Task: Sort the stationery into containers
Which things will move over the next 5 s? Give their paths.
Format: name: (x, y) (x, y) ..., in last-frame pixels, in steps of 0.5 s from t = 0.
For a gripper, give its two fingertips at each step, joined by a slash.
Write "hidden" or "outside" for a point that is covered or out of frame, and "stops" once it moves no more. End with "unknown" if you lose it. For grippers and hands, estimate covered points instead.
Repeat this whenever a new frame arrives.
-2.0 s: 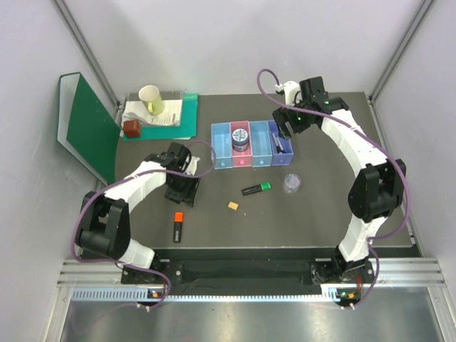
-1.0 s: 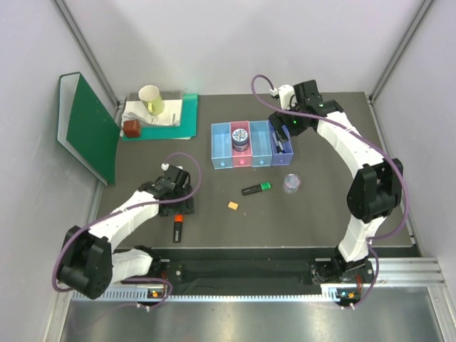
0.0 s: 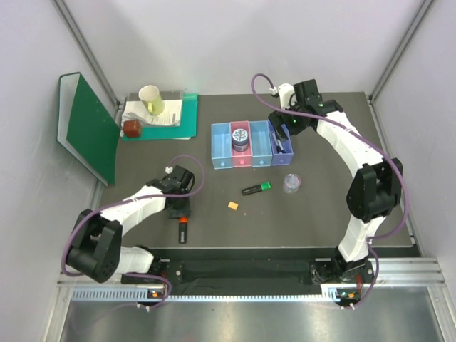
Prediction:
orange-capped highlighter: (182, 229) (189, 205) (201, 160) (215, 143) (219, 143) (218, 144) (218, 145) (218, 145) hidden (218, 145) (218, 145)
robot's left gripper: (181, 217)/(186, 217) (188, 193)/(193, 193) (201, 146)/(206, 146) (218, 125)/(223, 125) (218, 127)/(225, 127) (217, 126)/(227, 126) (217, 115)/(231, 118) (224, 129)/(240, 138) (238, 149)/(249, 167) (239, 170)/(242, 189) (252, 177)/(256, 195)
robot's right gripper: (277, 137)/(294, 126) (277, 137)/(294, 126) (279, 138)/(295, 127) (280, 138)/(297, 126) (280, 141)/(297, 128) (282, 143)/(299, 129) (291, 147)/(310, 130) (299, 157)/(319, 139) (305, 162)/(327, 144) (323, 155)/(348, 140) (326, 155)/(352, 140)

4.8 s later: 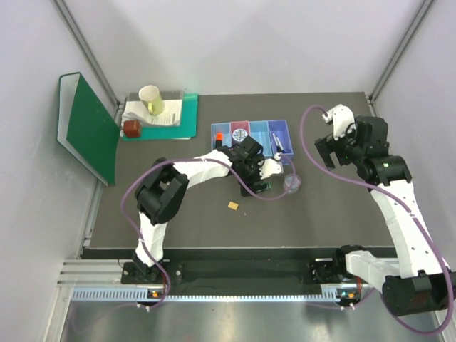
green-capped highlighter: (256, 189) (257, 187) (257, 187) (249, 180) (235, 158) (223, 139) (224, 140) (226, 144) stops
robot's left gripper: (251, 175)/(254, 195) (257, 179)/(260, 191) (260, 185)/(261, 187) (257, 177)/(259, 182) (227, 128)/(232, 129) (222, 138)/(227, 138) (221, 136)/(226, 136) (221, 136)/(230, 135) (217, 121)/(233, 124) (206, 122)/(223, 129) (205, 122)/(222, 130)
robot's right gripper: (325, 155)/(351, 140) (327, 154)/(353, 140) (327, 154)/(354, 139) (329, 153)/(357, 139) (337, 152)/(367, 140) (336, 152)/(365, 141) (332, 153)/(361, 142) (313, 166)/(336, 153) (288, 178)/(306, 165) (283, 182)/(300, 168) (283, 184)/(299, 171)

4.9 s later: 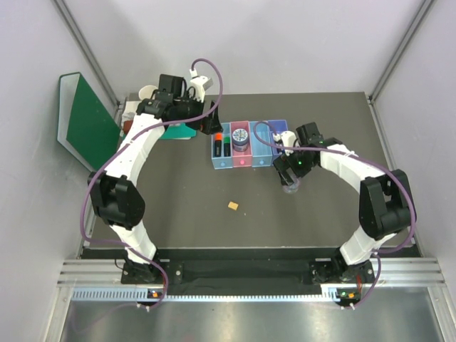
clear jar of paper clips: (291, 183) (291, 184) (288, 169) (285, 154) (271, 138) (273, 130) (273, 126) (271, 123) (268, 122) (269, 121) (272, 119)
robot's left gripper: (205, 122)/(222, 130) (205, 122)/(222, 130) (205, 124)/(222, 131) (218, 128)/(229, 135) (240, 120)/(240, 120) (264, 124)/(259, 128) (267, 124)/(261, 129) stops
robot's right gripper: (283, 184)/(299, 170) (284, 189)/(300, 176) (286, 188)/(296, 180) (281, 157)/(291, 148) (269, 146)/(274, 135) (269, 138)/(275, 124) (269, 135)/(276, 121) (265, 134)/(271, 119) (263, 131)/(269, 117) (263, 133)/(268, 120) (270, 127)/(275, 113)

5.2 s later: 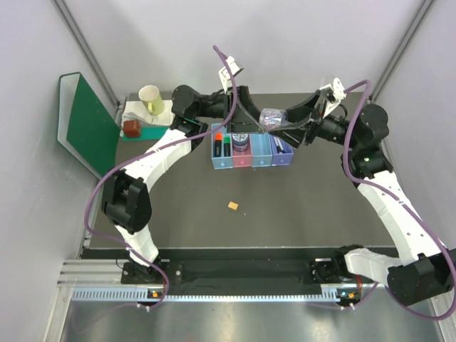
clear jar of paper clips: (273, 118) (273, 118) (273, 119) (272, 120) (271, 121) (258, 119) (251, 122) hidden hidden hidden hidden
robot's left gripper: (270, 124)/(264, 130) (270, 124)/(265, 129) (271, 122)/(265, 128) (270, 122)/(265, 126) (270, 121)/(265, 126) (246, 117)/(244, 120) (245, 115)/(252, 121) (254, 126)/(260, 137) (251, 127)/(256, 140) (252, 123)/(255, 137) (253, 122)/(256, 137)
robot's right gripper: (271, 128)/(276, 114) (270, 128)/(275, 114) (269, 129)/(274, 116) (268, 130)/(273, 116) (265, 138)/(275, 117) (289, 126)/(305, 106) (304, 134)/(326, 114) (321, 143)/(348, 124) (324, 146)/(353, 128) (325, 148)/(353, 131) (324, 152)/(352, 135)

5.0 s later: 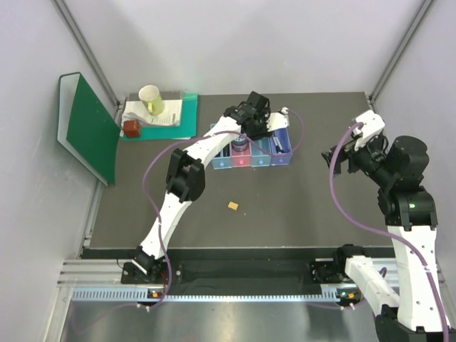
robot's left gripper: (253, 122)/(256, 137) (252, 120)/(257, 141) (252, 111)/(258, 135) (222, 188)/(215, 210) (229, 197)/(225, 218) (233, 194)/(230, 216) (234, 199)/(232, 213) (234, 203)/(233, 208) (253, 156)/(253, 162) (244, 138)/(245, 143) (240, 144)/(240, 149)
robot's right gripper: (324, 151)/(352, 135) (323, 153)/(351, 137) (323, 155)/(351, 139) (324, 159)/(353, 142) (326, 164)/(355, 146) (327, 165)/(356, 147) stops

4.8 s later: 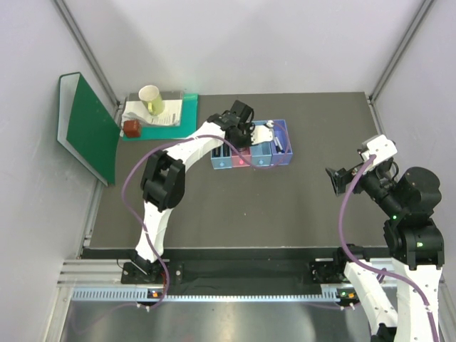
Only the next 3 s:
robot's left gripper: (240, 142)/(241, 147) (240, 145)/(240, 150) (239, 150)/(239, 155) (240, 147)/(241, 155) (240, 138)/(243, 155) (180, 108)/(199, 128) (140, 127)/(162, 137)
robot's right gripper: (328, 166)/(358, 149) (327, 167)/(357, 150) (327, 167)/(356, 151) (327, 167)/(356, 151) (326, 168)/(356, 151) (334, 155)/(364, 138) (341, 147)/(374, 130)

